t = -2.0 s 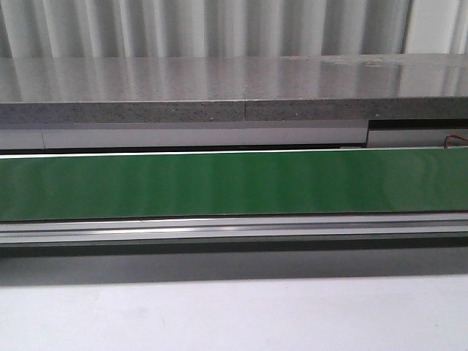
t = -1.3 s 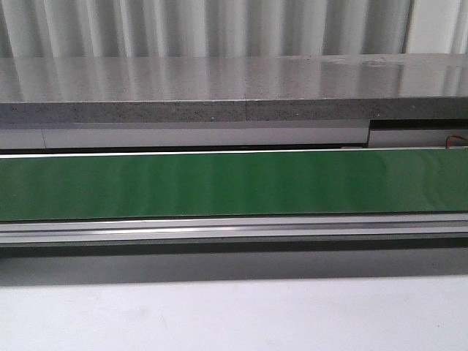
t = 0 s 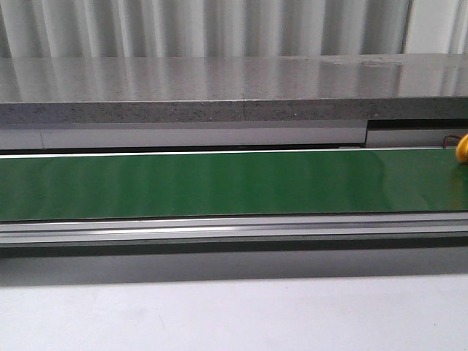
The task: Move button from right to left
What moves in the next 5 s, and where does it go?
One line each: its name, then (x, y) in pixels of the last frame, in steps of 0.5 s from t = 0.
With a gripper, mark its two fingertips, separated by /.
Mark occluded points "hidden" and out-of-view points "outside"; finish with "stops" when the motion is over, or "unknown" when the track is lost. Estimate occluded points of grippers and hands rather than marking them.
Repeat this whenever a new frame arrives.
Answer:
yellow-capped push button with blue base: (465, 150) (455, 154) (442, 161) (419, 162) (396, 163) (371, 164) (345, 164) (316, 165) (290, 166) (265, 167) (240, 167)

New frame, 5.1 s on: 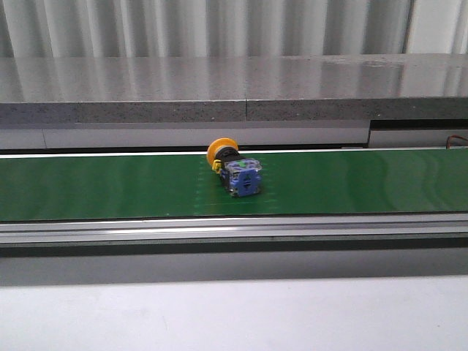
yellow-capped push button with blue base: (235, 167) (209, 167) (181, 169) (155, 169) (136, 169) (66, 112) hidden hidden hidden hidden hidden
robot's left gripper: outside outside/(40, 15) (91, 102)/(152, 91) (118, 154)/(176, 148) (124, 193)/(165, 191) (82, 139)/(116, 141) outside outside outside outside outside

